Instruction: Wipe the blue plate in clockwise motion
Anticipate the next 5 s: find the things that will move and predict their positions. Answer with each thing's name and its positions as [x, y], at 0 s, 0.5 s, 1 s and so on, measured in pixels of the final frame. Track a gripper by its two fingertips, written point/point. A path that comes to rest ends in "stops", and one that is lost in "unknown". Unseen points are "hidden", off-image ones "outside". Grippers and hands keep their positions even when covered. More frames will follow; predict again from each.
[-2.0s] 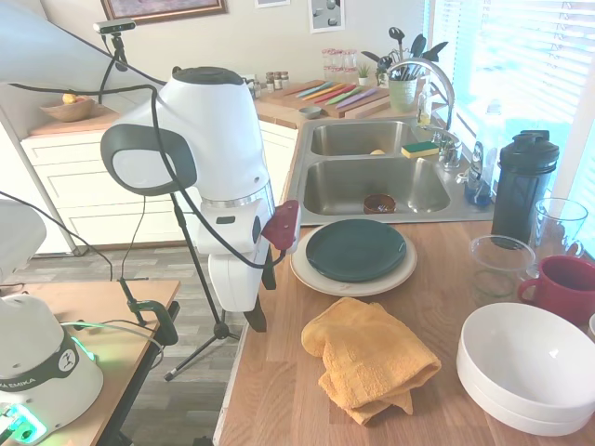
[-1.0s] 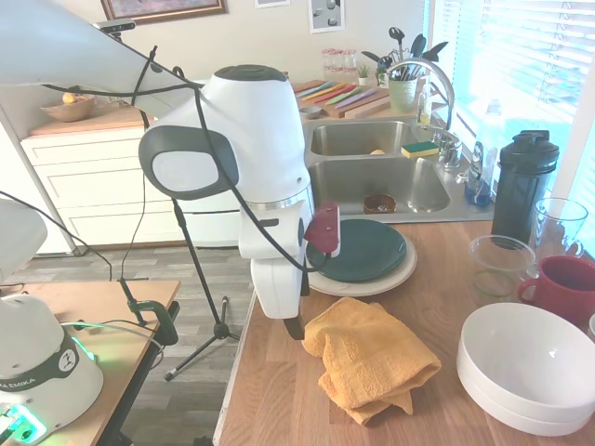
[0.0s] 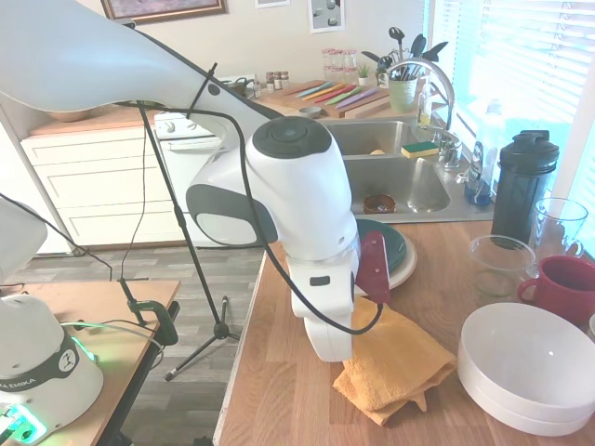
orange towel: [387, 359] [389, 360] [389, 359] [385, 349] [370, 302] [354, 256] [358, 243] [359, 252] [343, 255] [336, 242] [374, 239]
gripper: [345, 354]/[344, 308] [347, 359]/[346, 313] [347, 352]/[346, 318] [347, 342]/[347, 329] [330, 301]/[330, 301] [330, 238]/[330, 238] [337, 226]/[337, 226] [335, 237]/[335, 237] [318, 245]/[318, 245] [317, 234]/[317, 234] [352, 233]/[352, 233]

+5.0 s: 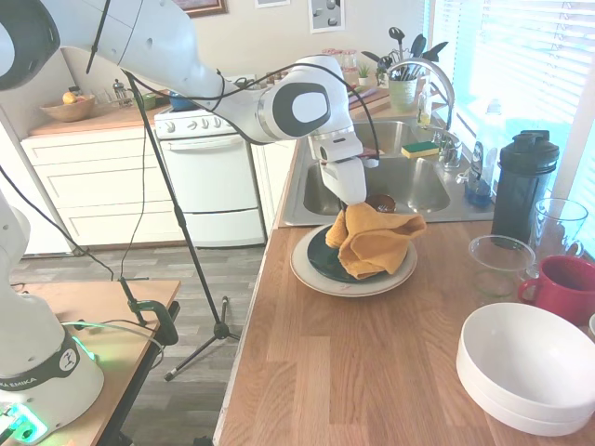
orange towel: [374, 239] [396, 258] [371, 262] [350, 253] [353, 244] [383, 245] [396, 259] [375, 253] [354, 247] [341, 234] [352, 234]
gripper: [352, 233]/[352, 233] [368, 252]/[368, 252] [339, 255]/[339, 255] [322, 243]/[322, 243] [332, 234]/[332, 234] [362, 238]/[362, 238] [371, 257]/[371, 257] [340, 262]/[340, 262] [320, 250]/[320, 250] [320, 221]/[320, 221] [327, 218]/[327, 218]

